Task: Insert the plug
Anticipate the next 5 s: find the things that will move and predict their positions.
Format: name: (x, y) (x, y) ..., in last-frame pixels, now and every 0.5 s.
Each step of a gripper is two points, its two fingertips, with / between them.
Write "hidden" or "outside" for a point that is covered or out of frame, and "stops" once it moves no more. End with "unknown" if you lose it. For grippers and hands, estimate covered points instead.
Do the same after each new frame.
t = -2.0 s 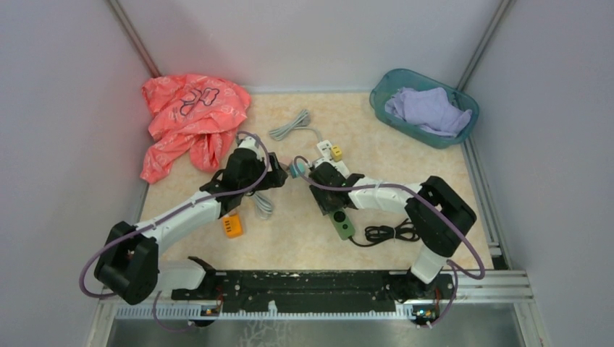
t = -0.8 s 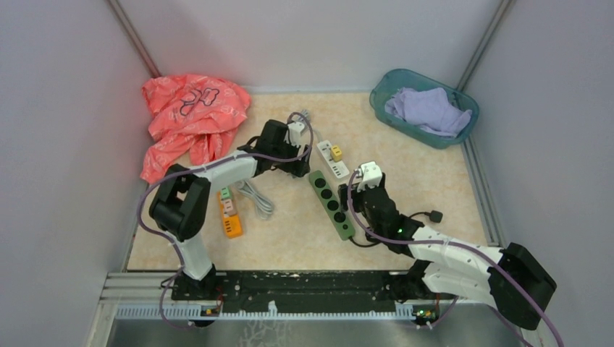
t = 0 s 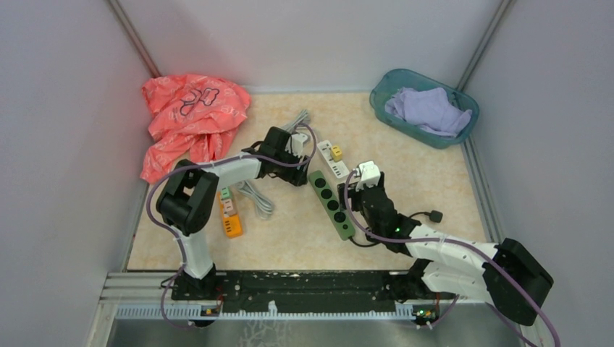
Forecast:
teal plug adapter: hidden hidden hidden hidden hidden hidden (315, 188) (316, 188) (318, 189) (326, 187) (333, 183)
robot's left gripper: (292, 174)/(306, 182) (290, 172)/(303, 179) (294, 171)/(304, 176) (292, 179)/(301, 184) (299, 174)/(307, 183) (307, 179)/(313, 191) (316, 180)/(321, 193) (318, 181)/(323, 195) (317, 182)/(323, 196) (304, 177)/(318, 195) (304, 185)/(321, 192)
robot's right gripper: (339, 188)/(363, 181) (339, 189)/(363, 181) (339, 189)/(363, 182) (337, 188)/(361, 181) (333, 184)/(359, 179) (319, 182)/(342, 176) (313, 182)/(331, 178) (313, 185)/(321, 182) (314, 186)/(319, 184) (324, 182)/(329, 180) (332, 178)/(338, 175)

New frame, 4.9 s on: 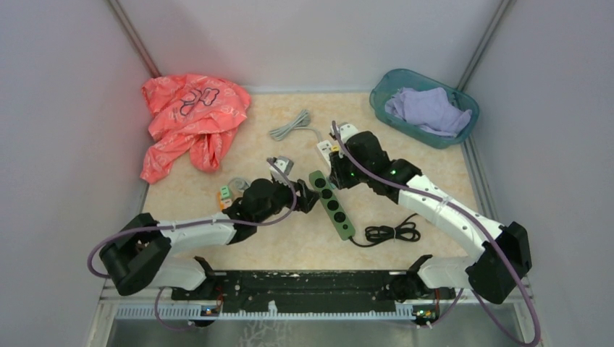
robot's left gripper: (303, 185)/(321, 193) (302, 190)/(317, 187) (306, 190)/(315, 186) (312, 193)/(319, 189) (313, 193)/(319, 190) (313, 194)/(319, 190) (313, 194)/(319, 190) (313, 194)/(319, 190) (313, 194)/(319, 190) (312, 193)/(318, 189) (309, 191)/(313, 188)
robot's right gripper: (332, 178)/(337, 175) (333, 184)/(338, 181) (331, 184)/(336, 181) (330, 186)/(335, 184) (328, 189)/(334, 186) stops

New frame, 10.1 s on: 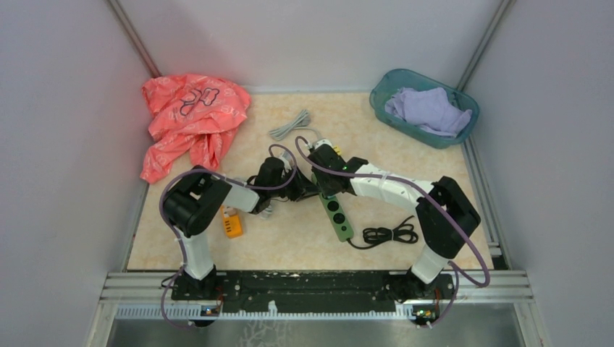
teal plug adapter: (328, 193) hidden hidden hidden hidden hidden hidden hidden (315, 166) stops
pink plug adapter: hidden hidden hidden (284, 164) (284, 164) hidden hidden hidden hidden (296, 178) (303, 186)
green power strip: (332, 206) (332, 206) (332, 206) (332, 206) (327, 198) (318, 184) stops
black coiled power cord: (388, 235) (388, 235) (388, 235) (388, 235) (383, 232) (374, 224) stops
robot's left gripper: (318, 192)/(321, 190) (316, 193)/(322, 189) (298, 185)/(310, 180) (275, 180)/(291, 176) (266, 171)/(283, 168) (268, 167)/(285, 168) (272, 162)/(288, 166) (278, 163)/(288, 166) (277, 177)/(287, 180) (288, 175)/(296, 183) (302, 180)/(309, 192)
robot's right gripper: (326, 191)/(332, 188) (326, 199)/(339, 193) (336, 223)/(353, 215) (334, 225)/(346, 221) (329, 215)/(341, 210) (320, 200)/(332, 195) (317, 188)/(337, 181) (324, 186)/(346, 180) (324, 188)/(346, 182) (327, 190)/(349, 183) (319, 183)/(341, 176)

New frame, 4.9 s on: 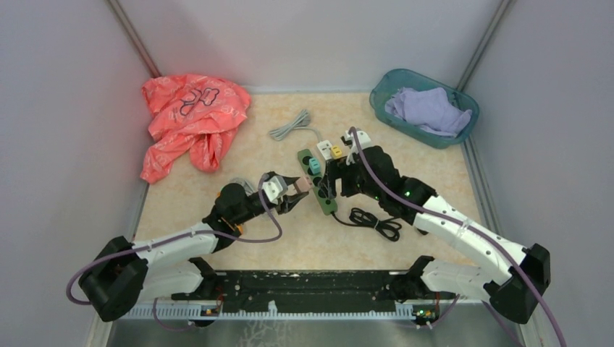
pink plug adapter: (302, 185) (309, 190) (311, 191) (313, 192) (321, 190) (328, 191) (331, 191) hidden hidden (325, 190) (325, 190)
robot's left gripper: (302, 180)/(308, 192) (310, 184)/(315, 197) (312, 184)/(317, 198) (312, 184)/(318, 197) (303, 181)/(316, 197) (303, 188)/(317, 193) (307, 188)/(316, 185) (312, 192)/(318, 189) stops
robot's right gripper: (320, 183)/(342, 176) (310, 182)/(325, 176) (307, 187)/(314, 184) (308, 188)/(313, 186) (317, 184)/(322, 181) (325, 186)/(332, 184) (326, 185)/(332, 182) (326, 186)/(332, 183) (324, 185)/(330, 182) stops

